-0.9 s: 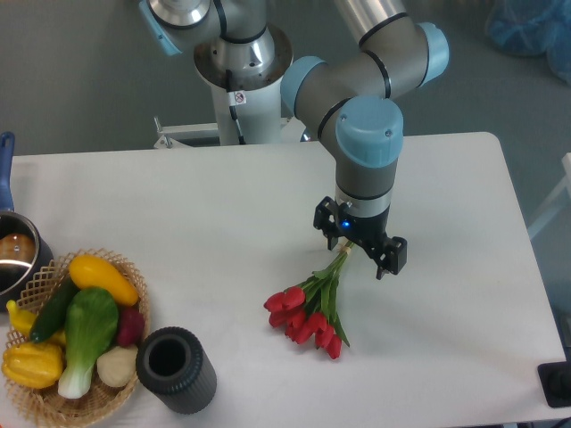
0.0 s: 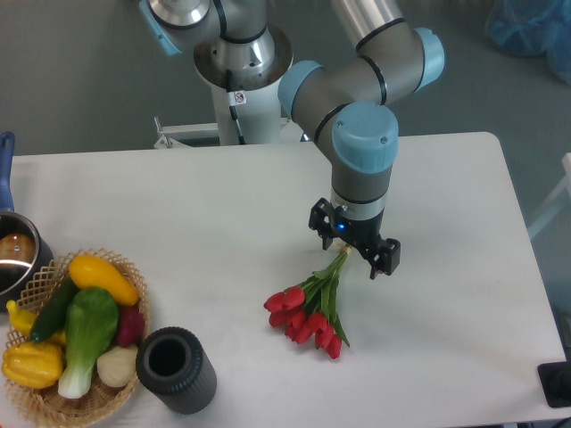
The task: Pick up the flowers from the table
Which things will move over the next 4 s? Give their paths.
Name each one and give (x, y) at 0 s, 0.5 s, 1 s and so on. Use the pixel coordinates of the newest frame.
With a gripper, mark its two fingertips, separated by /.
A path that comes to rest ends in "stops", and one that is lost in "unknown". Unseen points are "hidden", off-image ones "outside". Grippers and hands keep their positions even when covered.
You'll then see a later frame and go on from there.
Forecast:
bunch of red tulips: (324, 287) (324, 287) (324, 287) (322, 286) (316, 285) (321, 282) (334, 278) (345, 270) (376, 263)
gripper: (371, 273)/(328, 246) (360, 271)/(319, 245) (332, 294)/(296, 266) (322, 302)/(292, 278) (309, 293)/(305, 289) (312, 291)/(308, 288) (329, 285)/(325, 283) (340, 274)/(335, 271) (374, 270)/(368, 266)

